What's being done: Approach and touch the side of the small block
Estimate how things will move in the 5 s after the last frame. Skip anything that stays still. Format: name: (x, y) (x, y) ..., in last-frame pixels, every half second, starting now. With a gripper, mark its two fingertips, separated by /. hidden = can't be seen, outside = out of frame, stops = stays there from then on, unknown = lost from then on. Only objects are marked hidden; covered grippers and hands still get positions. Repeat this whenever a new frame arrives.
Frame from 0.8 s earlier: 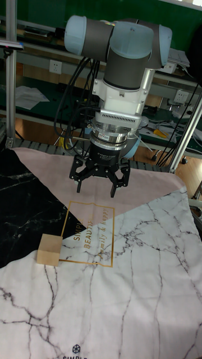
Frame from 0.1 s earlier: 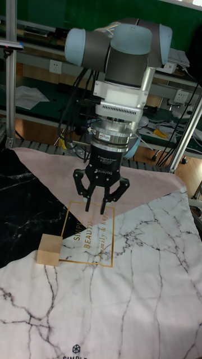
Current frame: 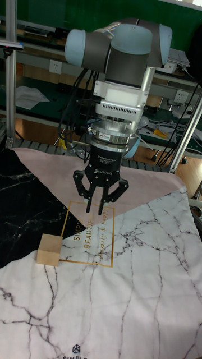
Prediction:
black two-finger gripper: (88, 212)/(100, 215) (89, 219)/(93, 220) (80, 232)/(83, 233) (71, 241)/(74, 242) (63, 246)/(65, 246) (62, 243)/(65, 244) (57, 248)/(60, 248) (49, 257)/(52, 257) (43, 263)/(46, 264) (43, 265)/(46, 266) (45, 265)/(47, 266)

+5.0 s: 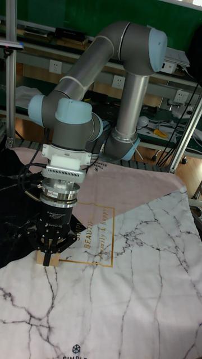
black two-finger gripper: (45, 265)/(47, 266) (45, 263)/(47, 264) (45, 261)/(48, 262) (45, 260)/(48, 260) (45, 258)/(48, 258) (46, 256)/(49, 257) (46, 255)/(49, 256) (47, 254)/(50, 254) (49, 252)/(52, 252) (57, 246)/(60, 247) (66, 241)/(68, 241)

